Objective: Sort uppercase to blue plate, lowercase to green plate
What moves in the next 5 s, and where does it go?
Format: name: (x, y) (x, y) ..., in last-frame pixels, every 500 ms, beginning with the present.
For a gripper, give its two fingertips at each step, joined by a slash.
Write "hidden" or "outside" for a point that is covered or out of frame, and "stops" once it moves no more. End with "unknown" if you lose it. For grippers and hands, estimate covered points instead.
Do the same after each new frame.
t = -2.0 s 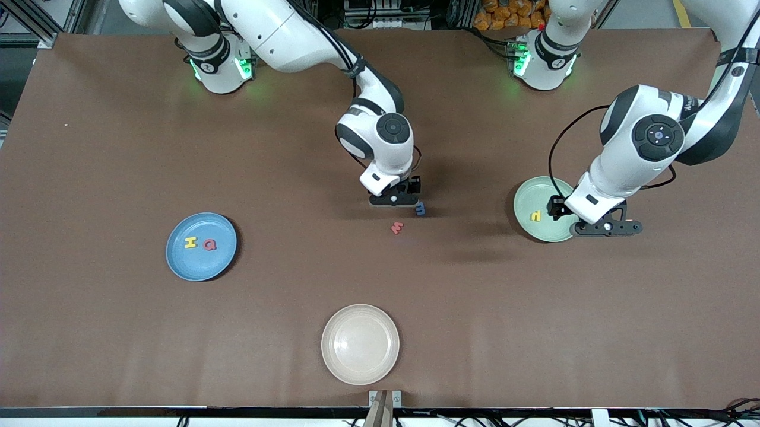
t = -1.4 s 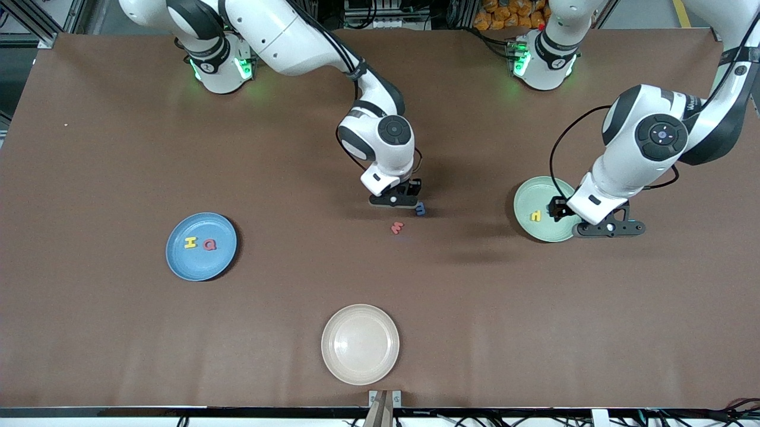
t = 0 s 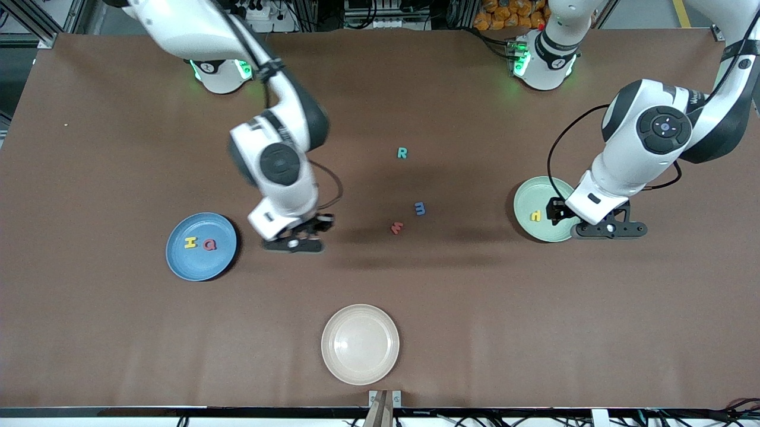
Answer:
robot's left gripper: (555, 223)/(584, 222) (552, 222)/(582, 222) (549, 222)/(577, 222) (499, 220)/(526, 220) (446, 219)/(470, 227) (414, 221)/(437, 232) (402, 221)/(423, 234) (388, 224)/(408, 238) (386, 225)/(406, 238) stops
robot's right gripper: (299, 231)/(315, 231) (209, 237)/(225, 238) (176, 249)/(191, 249) (184, 262)/(199, 263) (166, 264)/(197, 266) (103, 243)/(144, 248) (73, 220)/(117, 223) (61, 203)/(107, 206) (84, 206)/(128, 208) (95, 208)/(139, 208) (104, 209)/(148, 208)

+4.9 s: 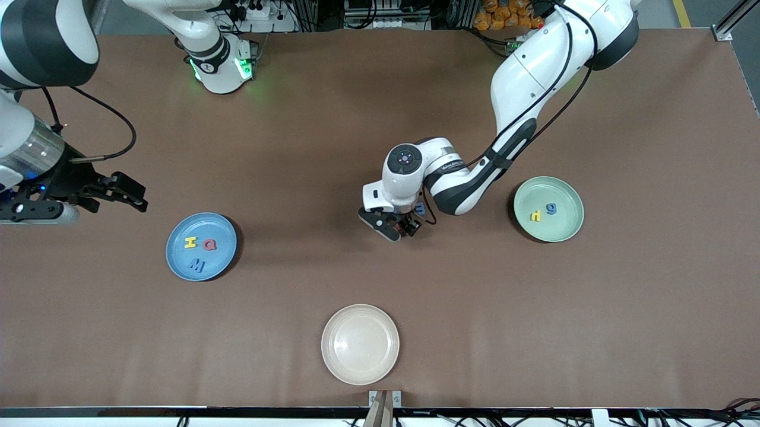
robot's left gripper: (386, 220)/(403, 233) (387, 220)/(402, 231) (394, 223)/(401, 229) (398, 225)/(405, 230) (442, 235)/(450, 240) (497, 236)/(505, 242) (531, 217)/(539, 223) (551, 205)/(559, 210) (545, 203)/(556, 207) (539, 202)/(557, 208) (523, 206)/(541, 209)
robot's right gripper: (99, 208)/(144, 208) (117, 212)/(160, 211) (105, 204)/(148, 204) (86, 182)/(132, 182) (77, 176)/(123, 177) (94, 175)/(141, 174) (182, 167)/(226, 164) (317, 156)/(355, 156) (369, 147)/(403, 148) (387, 145)/(415, 148) (387, 150)/(410, 151)

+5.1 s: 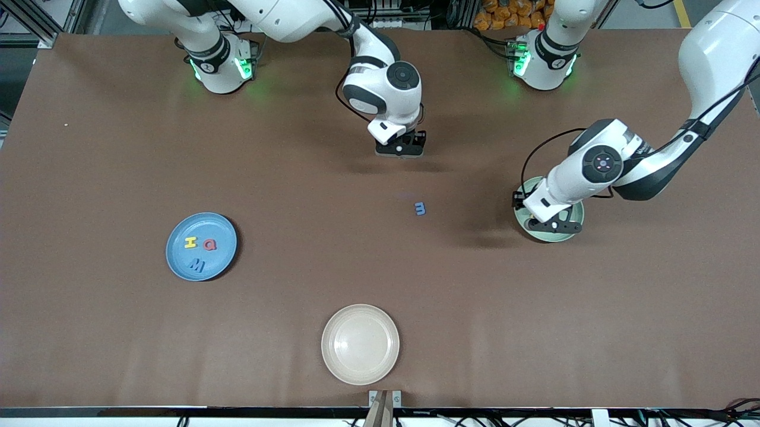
robot's left gripper: (518, 207)/(536, 209) (498, 213)/(516, 212) (490, 214)/(508, 212) (481, 217)/(499, 214) (450, 214)/(467, 209) (426, 212)/(443, 208) (413, 212)/(430, 208) stops
robot's right gripper: (388, 150)/(411, 151) (391, 152)/(409, 153) (398, 155)/(406, 156) (357, 187)/(367, 189) (248, 224)/(258, 227) (190, 236)/(200, 238) (195, 245)/(205, 248) (191, 250)/(211, 256) (178, 248)/(203, 254) (137, 215)/(177, 220) (97, 183)/(142, 186)

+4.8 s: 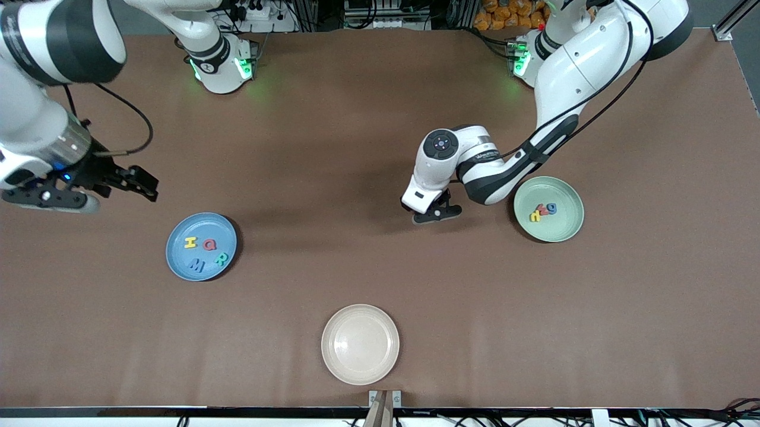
robot's left gripper: (415, 212)/(427, 209) (417, 211)/(425, 210) (439, 217)/(448, 216) (496, 217)/(506, 218) (531, 207)/(540, 208) (539, 203)/(558, 204) (561, 214)/(598, 215) (630, 224)/(675, 227) (638, 220)/(686, 224) (652, 215)/(705, 220) (634, 207)/(690, 216)
robot's right gripper: (112, 195)/(155, 199) (70, 173)/(118, 175) (49, 165)/(100, 166) (50, 166)/(100, 167) (45, 160)/(96, 161) stops

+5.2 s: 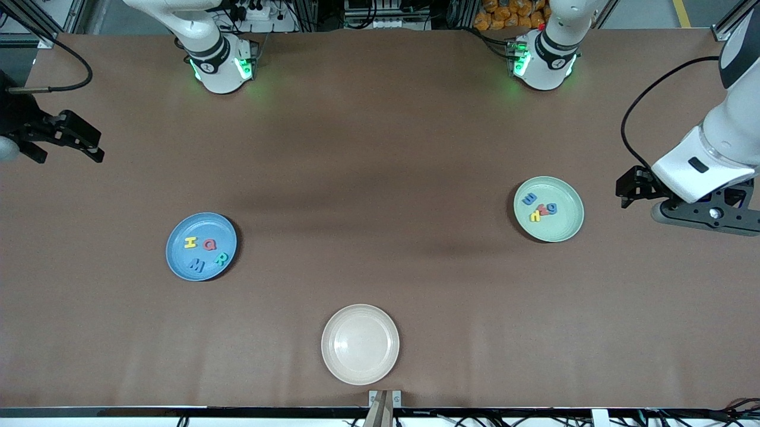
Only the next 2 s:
robot's left gripper: (626, 205)/(682, 213) (622, 205)/(678, 212) (630, 208)/(681, 206) (656, 196)/(711, 192) (669, 175)/(724, 171)

